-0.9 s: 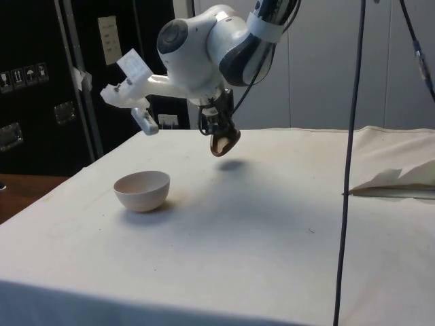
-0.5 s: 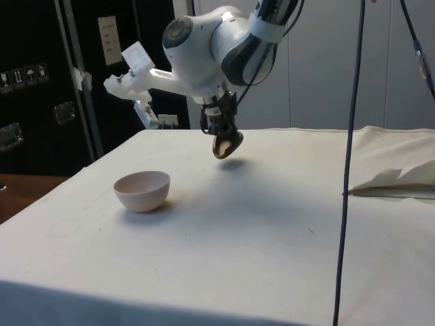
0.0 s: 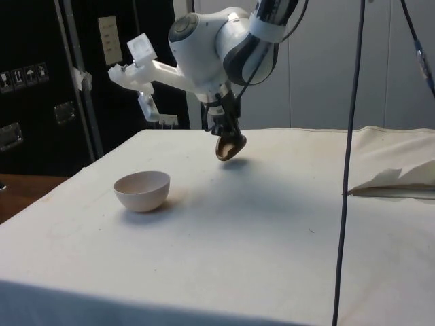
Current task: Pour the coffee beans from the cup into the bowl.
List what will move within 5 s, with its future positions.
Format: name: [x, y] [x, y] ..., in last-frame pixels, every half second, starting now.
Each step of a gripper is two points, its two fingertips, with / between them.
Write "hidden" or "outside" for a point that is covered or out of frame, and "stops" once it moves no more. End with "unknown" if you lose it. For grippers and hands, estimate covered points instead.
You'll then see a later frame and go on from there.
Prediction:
brown wooden cup: [230, 147] [234, 149] [237, 150] [232, 152] [228, 153] [225, 155] [222, 157] stops
robot gripper: [238, 141]/[237, 138] [241, 143]/[240, 140] [243, 145]/[243, 141] [239, 147]/[239, 143] [235, 148]/[235, 145] [231, 150]/[232, 147] [227, 152]/[229, 149] [225, 154]/[231, 148] [217, 153]/[235, 139] [217, 147]/[234, 134] [217, 142]/[234, 128]

